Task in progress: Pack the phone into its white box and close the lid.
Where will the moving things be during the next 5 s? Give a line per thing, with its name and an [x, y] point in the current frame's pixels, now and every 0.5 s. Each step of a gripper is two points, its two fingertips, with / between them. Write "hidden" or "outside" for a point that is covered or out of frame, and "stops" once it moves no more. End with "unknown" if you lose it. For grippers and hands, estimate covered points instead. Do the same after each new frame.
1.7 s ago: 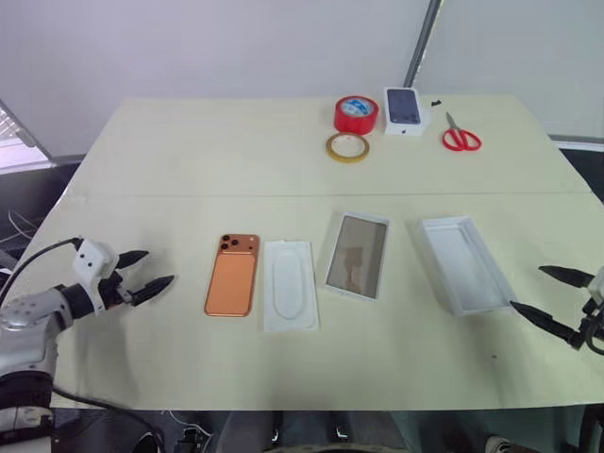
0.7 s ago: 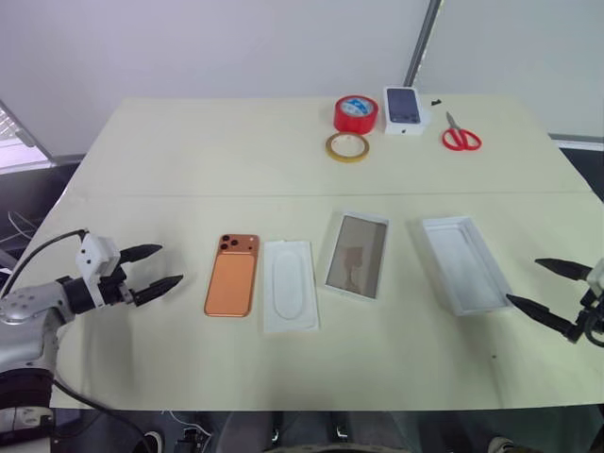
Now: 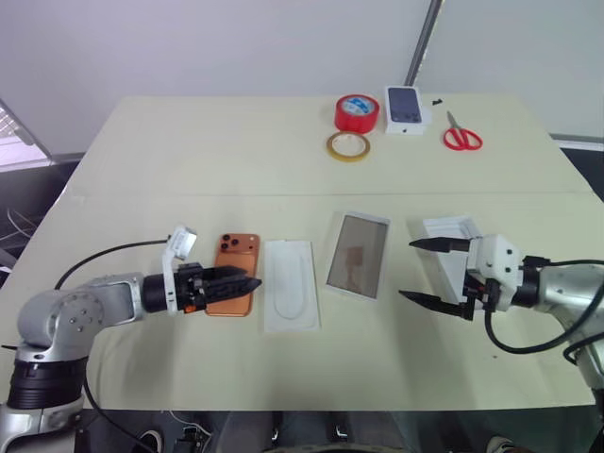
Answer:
white insert tray: [290, 285] [293, 286] [294, 286] [294, 286] [291, 261] [286, 239] [286, 229] [297, 226] [323, 245] [338, 259] [337, 258]
white box base with brown interior: [358, 256] [358, 256] [358, 256] [358, 256] [358, 256] [358, 255] [351, 255] [341, 256] [342, 257] [338, 257] [337, 256]
left gripper: [248, 272]/[262, 281] [273, 286]/[273, 291] [282, 295]/[275, 297] [277, 299]/[273, 300] [273, 275]/[271, 277] [270, 253]/[268, 255] [269, 244]/[267, 246] [279, 242]/[277, 244] [305, 252]/[303, 254] [301, 241]/[308, 247] [263, 222]/[282, 242]
right gripper: [409, 243]/[398, 291] [409, 243]/[397, 288] [411, 243]/[398, 287] [412, 240]/[398, 284] [386, 246]/[374, 291] [356, 264]/[349, 297] [338, 289]/[337, 300] [336, 280]/[336, 302] [373, 258]/[368, 293] [386, 247]/[378, 268] [343, 249]/[342, 253]

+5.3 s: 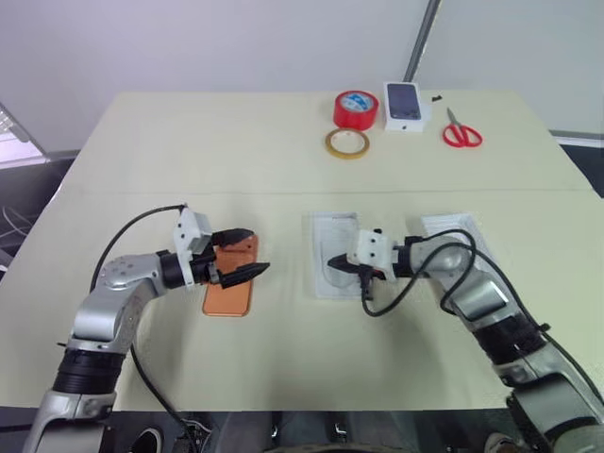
orange phone: [230, 275] [227, 275] [225, 275] [225, 275] [225, 275] [228, 274] [227, 272] [223, 273] [228, 269] [234, 259] [240, 254]
white insert tray: [339, 258] [335, 256] [333, 254] stops
white box base with brown interior: [339, 256] [335, 256] [333, 256] stops
left gripper: [254, 232]/[271, 264] [247, 240]/[264, 266] [232, 241]/[230, 245] [217, 253]/[211, 253] [221, 261]/[213, 263] [233, 259]/[220, 265] [245, 266]/[229, 270] [231, 268]/[221, 272] [228, 266]/[221, 270] [233, 255]/[227, 260] [239, 250]/[234, 256]
right gripper: [327, 262]/[327, 264] [324, 251]/[324, 253] [318, 241]/[319, 243] [270, 245]/[271, 248] [258, 260]/[258, 263] [250, 260]/[250, 263] [250, 259]/[250, 262] [248, 259]/[248, 262] [269, 262]/[269, 274] [304, 269]/[306, 296] [326, 273]/[326, 307]

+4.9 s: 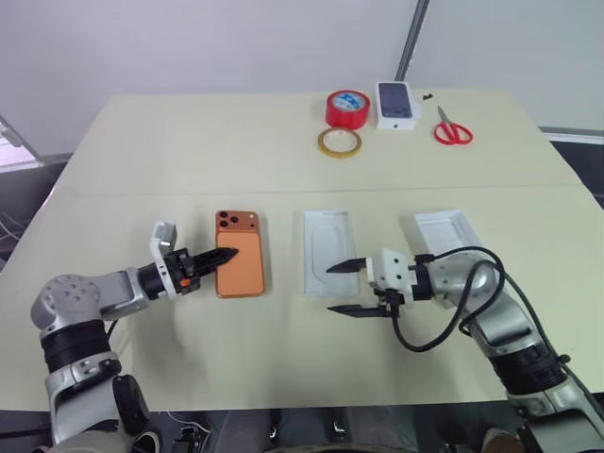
orange phone: [240, 254] [242, 253] [244, 251] [260, 243] [286, 230] [297, 236] [305, 246] [313, 257] [330, 260] [351, 264] [387, 273]
white insert tray: [330, 253] [329, 253] [327, 254] [323, 255] [315, 256] [313, 257] [313, 257] [313, 257] [330, 260] [351, 265] [388, 273]
white box base with brown interior: [330, 255] [329, 255] [327, 256] [323, 257] [315, 258] [313, 259] [313, 259] [313, 259] [330, 262] [351, 266] [388, 274]
white box lid with orange phone picture: [459, 258] [459, 258] [459, 258] [460, 259] [460, 259] [460, 259] [460, 259] [460, 259] [467, 263] [476, 268] [475, 267]
left gripper: [239, 250]/[233, 256] [241, 249]/[235, 255] [243, 248]/[237, 254] [259, 240]/[254, 246] [285, 227]/[280, 233] [291, 229]/[285, 235] [291, 235]/[284, 241] [291, 241]/[284, 246] [300, 245]/[296, 249] [323, 260]/[321, 262] [359, 263]/[357, 266]
right gripper: [326, 271]/[327, 308] [326, 281]/[326, 303] [326, 291]/[326, 299] [323, 286]/[322, 302] [316, 273]/[315, 307] [328, 261]/[324, 297] [344, 250]/[338, 283] [360, 238]/[351, 268] [365, 247]/[362, 259] [375, 255]/[375, 258] [412, 267]/[412, 270]

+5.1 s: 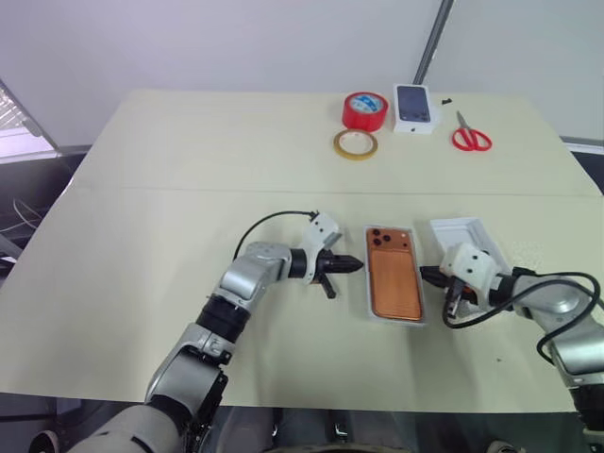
orange phone: [393, 274] [392, 275] [393, 276] [390, 274] [387, 273] [387, 273] [386, 273] [386, 273] [384, 272] [381, 271] [378, 270]
white insert tray: [394, 275] [393, 276] [394, 277] [391, 275] [388, 274] [388, 274] [387, 274] [387, 274] [385, 273] [382, 272] [379, 271]
white box base with brown interior: [394, 276] [393, 277] [394, 277] [391, 276] [388, 275] [388, 275] [387, 275] [387, 275] [385, 274] [382, 273] [379, 272]
white box lid with orange phone picture: [475, 267] [473, 266] [481, 263] [480, 262] [480, 260] [481, 260] [483, 259] [483, 259] [481, 255] [422, 250] [363, 245]
left gripper: [364, 263]/[362, 266] [361, 260]/[359, 263] [360, 256]/[359, 259] [326, 246]/[332, 262] [292, 236]/[305, 266] [282, 239]/[290, 279] [286, 249]/[292, 293] [283, 247]/[293, 292] [282, 245]/[293, 288] [284, 234]/[297, 274] [286, 223]/[302, 260]
right gripper: [418, 269]/[418, 272] [417, 272]/[418, 275] [428, 250]/[428, 253] [447, 245]/[431, 257] [466, 241]/[434, 262] [468, 243]/[436, 266] [469, 261]/[432, 272] [461, 265]/[433, 273] [452, 263]/[448, 264] [402, 257]/[401, 259] [352, 251]/[354, 254]

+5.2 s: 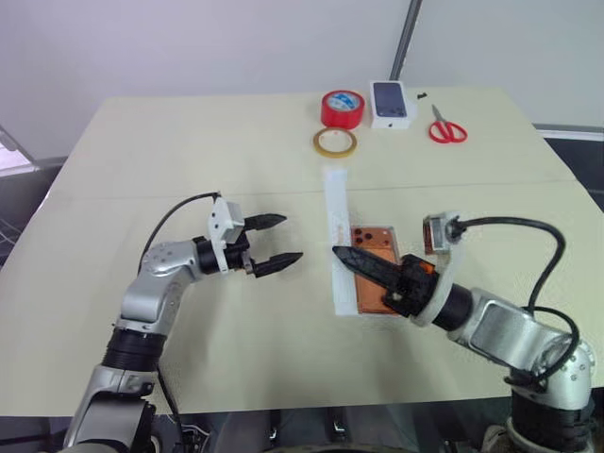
orange phone: [377, 270] [380, 271] [383, 272] [386, 273] [389, 274] [390, 275] [391, 274] [393, 274] [393, 276] [391, 277] [386, 277]
white insert tray: [377, 271] [381, 272] [384, 273] [386, 274] [389, 275] [390, 276] [391, 275] [393, 275] [393, 277] [391, 278] [386, 278]
white box base with brown interior: [377, 272] [381, 273] [384, 274] [386, 275] [389, 276] [390, 277] [391, 276] [393, 276] [393, 278] [391, 279] [386, 279]
white box lid with orange phone picture: [340, 243] [340, 260] [351, 266] [370, 270] [374, 281] [382, 277] [390, 273] [393, 271] [393, 273] [392, 275] [387, 274]
left gripper: [287, 218]/[304, 254] [309, 242]/[316, 259] [337, 260]/[336, 263] [361, 258]/[360, 260] [345, 268]/[343, 271] [345, 271]/[344, 274] [355, 262]/[354, 265] [357, 252]/[356, 255] [352, 244]/[350, 247] [377, 227]/[375, 230] [335, 219]/[346, 237]
right gripper: [332, 248]/[335, 252] [332, 260]/[335, 264] [350, 251]/[352, 254] [400, 229]/[400, 232] [426, 237]/[424, 239] [409, 252]/[409, 255] [413, 254]/[413, 257] [420, 250]/[420, 253] [428, 241]/[428, 243] [411, 254]/[411, 257] [418, 241]/[401, 262]

